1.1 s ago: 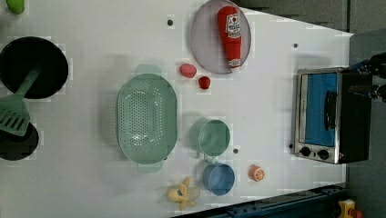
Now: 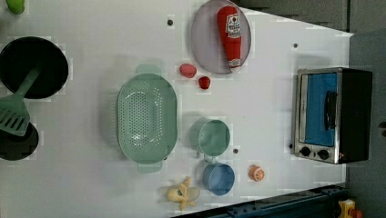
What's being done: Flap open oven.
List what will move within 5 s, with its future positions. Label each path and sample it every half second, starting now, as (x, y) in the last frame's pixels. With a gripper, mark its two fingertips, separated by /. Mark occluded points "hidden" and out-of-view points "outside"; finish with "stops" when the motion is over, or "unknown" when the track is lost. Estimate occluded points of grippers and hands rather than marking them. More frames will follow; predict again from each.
blue oven door with black handle: (321, 110) (321, 110) (321, 110) (321, 110) (321, 110) (321, 110) (320, 110) (310, 109) (297, 108) (289, 108) (288, 108)
robot gripper: (379, 126)/(382, 133) (378, 126)/(380, 132) outside (353, 113)/(356, 115) (336, 114)/(341, 116) (332, 114)/(336, 116) (327, 113)/(331, 115) (307, 111)/(312, 113) (285, 110)/(291, 112) (270, 108)/(275, 111) (266, 107)/(272, 110)

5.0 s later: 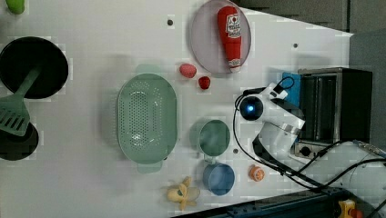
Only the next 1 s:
robot gripper: (265, 107)/(271, 110) (286, 91)/(291, 88) (334, 87)/(334, 79)

